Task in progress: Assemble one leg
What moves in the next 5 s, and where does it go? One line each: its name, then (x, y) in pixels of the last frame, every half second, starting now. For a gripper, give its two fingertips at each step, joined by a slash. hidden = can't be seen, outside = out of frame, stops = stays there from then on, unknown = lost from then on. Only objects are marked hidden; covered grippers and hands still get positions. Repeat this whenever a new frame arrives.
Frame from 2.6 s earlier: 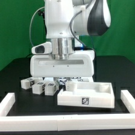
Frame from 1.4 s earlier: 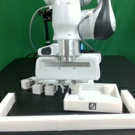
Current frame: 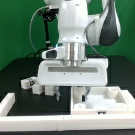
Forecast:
white square tabletop: (101, 103) (101, 103) (101, 103) (103, 104) (104, 105) stops
gripper: (62, 101)/(81, 101) (61, 101)/(83, 101) (65, 101)/(79, 101) (71, 101)/(73, 101) (72, 105)/(74, 105) (69, 104)/(77, 104) (59, 83)/(80, 82) (63, 79)/(84, 79) (72, 80)/(92, 79) (72, 77)/(92, 75) (73, 74)/(92, 72)

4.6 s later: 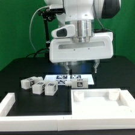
white table leg: (77, 83) (77, 83) (77, 83) (77, 83) (77, 83) (77, 83) (81, 83) (86, 83) (93, 83) (100, 82) (101, 83)
gripper: (72, 75)/(92, 73) (73, 74)/(92, 72) (73, 77)/(88, 73) (74, 77)/(87, 73) (73, 79)/(85, 75) (73, 84)/(85, 79) (75, 84)/(82, 81) (81, 83)/(87, 81) (98, 81)/(105, 80) (96, 81)/(103, 80) (91, 81)/(108, 80)

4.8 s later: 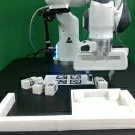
white table leg: (101, 83) (101, 83) (101, 83) (101, 83) (101, 83) (101, 83) (101, 83) (101, 83) (101, 73) (105, 71) (117, 72)
gripper: (93, 81)/(106, 80) (93, 79)/(110, 79) (99, 80)/(117, 78) (94, 80)/(112, 79) (94, 85)/(112, 84) (95, 82)/(113, 81) (98, 83)/(109, 83) (99, 83)/(107, 83) (99, 70)/(108, 69) (103, 66)/(112, 66) (113, 63)/(123, 62)

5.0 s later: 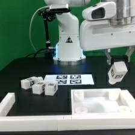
white table leg: (117, 72) (120, 80) (122, 81) (122, 86) (126, 93) (125, 96) stops
gripper: (113, 63)/(123, 62) (114, 66)/(124, 65) (116, 65)/(127, 65) (118, 71)/(128, 70) (120, 78)/(131, 77) (119, 81)/(129, 81) (119, 82)/(129, 81) (108, 84)/(129, 83) (114, 85)/outside (112, 88)/outside (119, 87)/(130, 87)

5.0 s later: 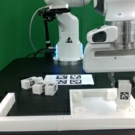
gripper: (119, 87)/(130, 87) (119, 87)/(129, 89) (119, 87)/(127, 89) (114, 87)/outside (112, 90)/outside (118, 89)/(130, 89) (119, 90)/(129, 92) (120, 89)/(126, 92) (114, 89)/outside (112, 90)/outside (116, 90)/(133, 90)

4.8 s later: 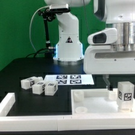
gripper: (113, 90)/outside (119, 90)/(131, 91) (125, 88)/(130, 91) (119, 90)/(133, 95) (117, 90)/outside (121, 93)/outside (121, 92)/(131, 94) (127, 92)/(132, 95) (119, 90)/outside (114, 92)/outside (117, 93)/outside

